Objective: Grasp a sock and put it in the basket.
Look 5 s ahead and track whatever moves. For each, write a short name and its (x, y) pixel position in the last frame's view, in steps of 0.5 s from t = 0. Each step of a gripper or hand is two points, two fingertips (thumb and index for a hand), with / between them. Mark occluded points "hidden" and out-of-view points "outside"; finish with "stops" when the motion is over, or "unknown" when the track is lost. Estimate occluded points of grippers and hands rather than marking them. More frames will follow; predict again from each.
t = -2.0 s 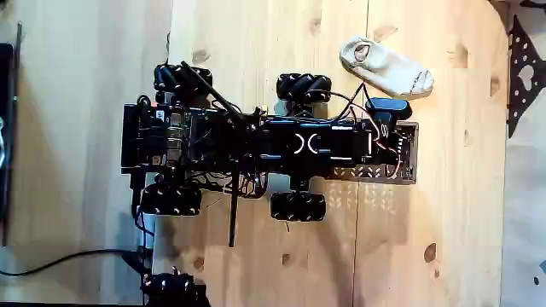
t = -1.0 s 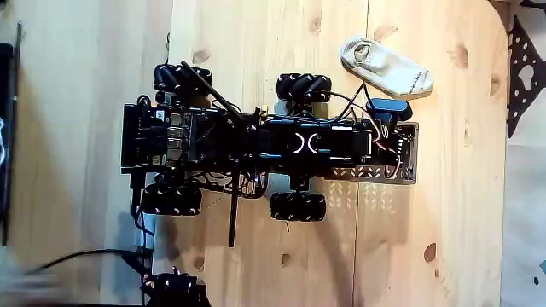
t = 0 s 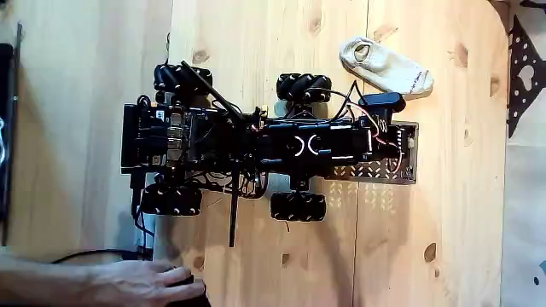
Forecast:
white ankle sock: (386, 67) (386, 67) (386, 67) (386, 67) (386, 67) (386, 67) (386, 67) (380, 68) (393, 67) (440, 59) (464, 85)
human hand: (172, 305)/(205, 289) (152, 305)/(185, 297) outside outside outside outside outside outside outside outside (154, 305)/(189, 303)
gripper: (398, 153)/(398, 144) (423, 153)/(427, 130) (465, 85)/(463, 60) (438, 35)/(423, 16) (428, 59)/(413, 40) (429, 64)/(412, 47) (402, 86)/(385, 72) (394, 88)/(387, 83) (407, 67)/(407, 67) (464, 35)/(464, 35) (480, 79)/(480, 78)

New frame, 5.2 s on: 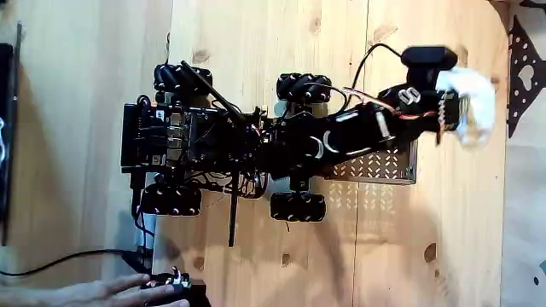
white ankle sock: (467, 105) (444, 147) (421, 168) (404, 166) (396, 168) (398, 175) stops
human hand: (154, 305)/(189, 303) (151, 305)/(184, 298) (160, 305)/(194, 299) (167, 305)/(190, 287) (164, 305)/(188, 285) (160, 305)/(188, 275) (167, 304)/(192, 273) outside outside outside outside
gripper: (478, 104)/(478, 103) (451, 148)/(451, 147) (431, 168)/(431, 167) (413, 168)/(413, 167) (400, 170)/(402, 145) (410, 169)/(410, 169) (402, 168)/(402, 167) (394, 174)/(394, 173) (391, 185)/(391, 185) stops

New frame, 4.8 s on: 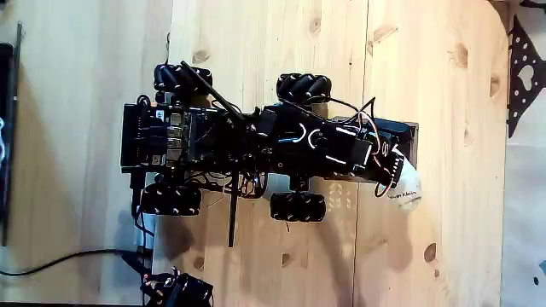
gripper: (391, 185)/(391, 185) (391, 185)/(391, 185) (391, 185)/(391, 185) (391, 185)/(391, 185) (391, 185)/(391, 185) (391, 185)/(391, 185) (397, 163)/(397, 163) (398, 152)/(398, 152) stops

